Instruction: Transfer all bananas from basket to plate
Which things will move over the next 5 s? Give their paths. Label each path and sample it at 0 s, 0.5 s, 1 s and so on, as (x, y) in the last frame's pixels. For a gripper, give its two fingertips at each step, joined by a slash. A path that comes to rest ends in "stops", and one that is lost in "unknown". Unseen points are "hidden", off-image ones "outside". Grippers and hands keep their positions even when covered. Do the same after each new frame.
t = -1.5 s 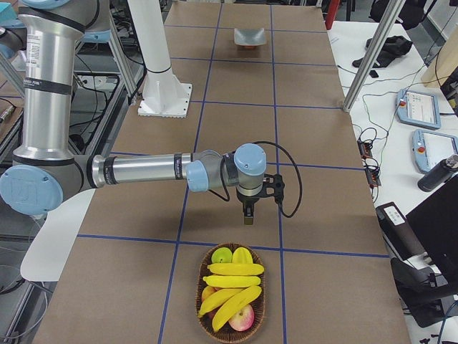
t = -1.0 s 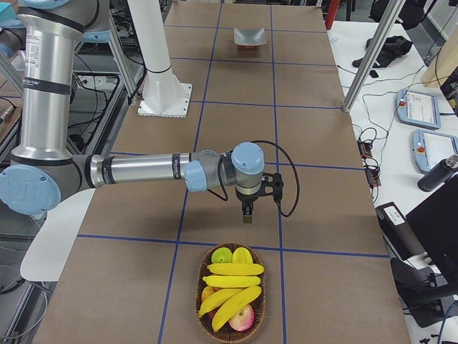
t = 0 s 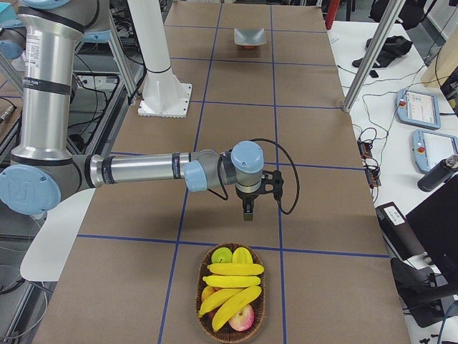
robot's right gripper: (248, 192)/(248, 215) (246, 190)/(247, 214) (246, 191)/(247, 215) (247, 200)/(249, 224) (246, 218)/(250, 241) (249, 231)/(252, 254) (245, 242)/(249, 265) (242, 249)/(245, 273) (240, 253)/(243, 275) (238, 255)/(240, 278) (240, 258)/(242, 275)

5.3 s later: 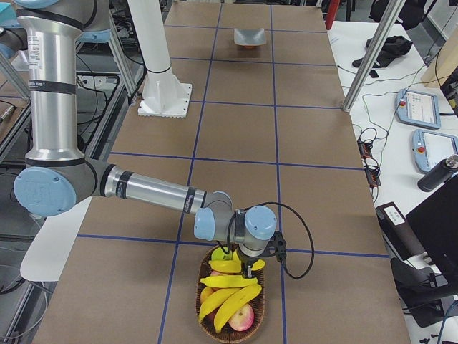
yellow banana: (236, 265) (239, 264) (246, 256) (254, 247) (264, 203) (272, 160) (267, 130) (263, 100) (259, 80) (255, 67) (252, 63)
robot's left gripper: outside outside outside outside outside outside (267, 13)/(269, 13) (262, 24)/(262, 24) (253, 32)/(251, 30) (251, 34)/(246, 31) (248, 38)/(245, 36)
robot's right gripper: (243, 259)/(244, 271) (245, 257)/(246, 269) (248, 259)/(250, 272) (261, 242)/(263, 255) (278, 201)/(279, 212) (276, 152)/(277, 161) (274, 115)/(273, 123) (267, 91)/(267, 99) (262, 73)/(262, 80) (259, 64)/(258, 71) (256, 60)/(255, 67)

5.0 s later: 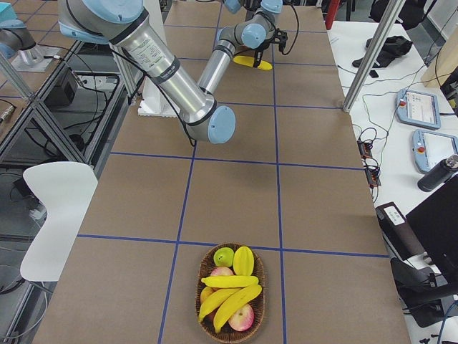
yellow banana: (252, 62) (252, 59) (251, 55) (251, 52) (251, 51) (251, 51) (251, 50) (250, 50) (248, 48) (244, 41) (249, 33)
robot's left gripper: (248, 39)/(245, 36) (243, 42)/(240, 39) (240, 46)/(236, 43) (239, 48)/(235, 45) (237, 51)/(233, 48) (238, 51)/(234, 48) (238, 52)/(234, 49) (237, 52)/(235, 51) (237, 52)/(235, 50) (236, 48)/(234, 46) (243, 38)/(243, 38)
robot's right gripper: (256, 60)/(255, 67) (255, 55)/(254, 62) (255, 51)/(254, 57) (255, 49)/(254, 56) (254, 49)/(253, 55) (254, 47)/(253, 54) (253, 47)/(252, 54) (252, 46)/(252, 53) (254, 42)/(253, 58) (260, 51)/(258, 68) (265, 69)/(261, 87)

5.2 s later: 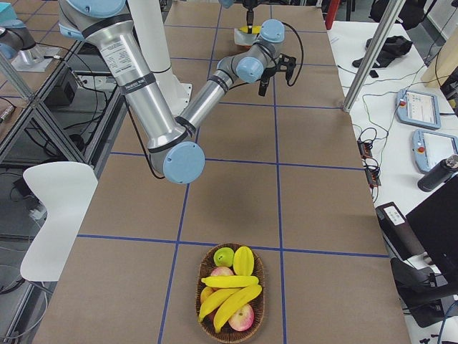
yellow banana: (252, 30) (255, 25) (258, 21) (256, 25) (254, 28) (253, 30) (253, 31) (251, 33) (248, 35) stops
robot's left gripper: (247, 35)/(247, 35) (251, 29)/(251, 30) (251, 26)/(251, 28) (246, 30)/(246, 33) (244, 32)/(242, 36) (242, 32)/(240, 35) (243, 31)/(240, 35) (244, 31)/(241, 35) (245, 28)/(240, 35) (246, 26)/(240, 33) (249, 24)/(245, 30)
robot's right gripper: (266, 76)/(262, 93) (271, 97)/(265, 114) (273, 112)/(266, 128) (273, 114)/(266, 130) (273, 114)/(266, 130) (273, 113)/(266, 129) (273, 113)/(266, 129) (273, 113)/(266, 129) (273, 113)/(266, 129) (272, 113)/(266, 129) (266, 123)/(260, 140)

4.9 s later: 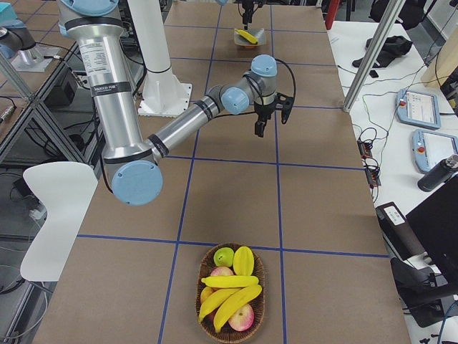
yellow banana: (230, 281) (230, 281) (230, 281) (230, 281) (230, 281) (230, 281) (230, 281) (235, 277) (240, 274) (248, 263) (264, 236)
robot's right gripper: (268, 119)/(261, 135) (263, 150)/(258, 168) (251, 200)/(245, 222) (228, 239)/(220, 264) (218, 259)/(210, 285) (216, 268)/(208, 293) (215, 268)/(208, 292) (214, 272)/(209, 289) (216, 269)/(214, 280) (224, 264)/(222, 275) (242, 233)/(240, 244)

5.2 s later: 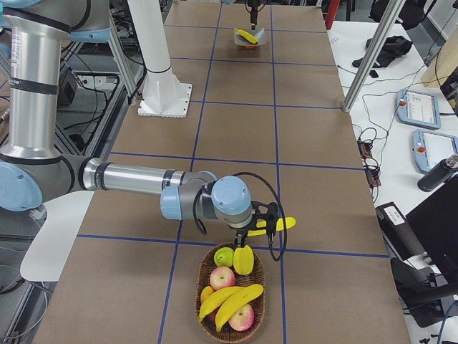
yellow banana: (269, 227) (270, 176) (271, 124) (271, 85) (268, 78) (270, 71) (272, 68) (271, 66) stops
robot's left gripper: (254, 27)/(253, 31) (260, 29)/(261, 32) (264, 34)/(268, 35) (264, 47)/(271, 47) (268, 59)/(276, 59) (270, 64)/(281, 63) (269, 65)/(280, 64) (269, 67)/(280, 66) (270, 68)/(280, 66) (272, 70)/(276, 70) (271, 70)/(275, 70)
robot's right gripper: (250, 218)/(249, 228) (268, 154)/(267, 163) (265, 101)/(265, 109) (256, 80)/(255, 87) (253, 74)/(251, 81) (254, 68)/(252, 75) (256, 65)/(254, 72) (254, 63)/(252, 70) (253, 62)/(251, 70) (252, 62)/(251, 70) (253, 56)/(249, 75)

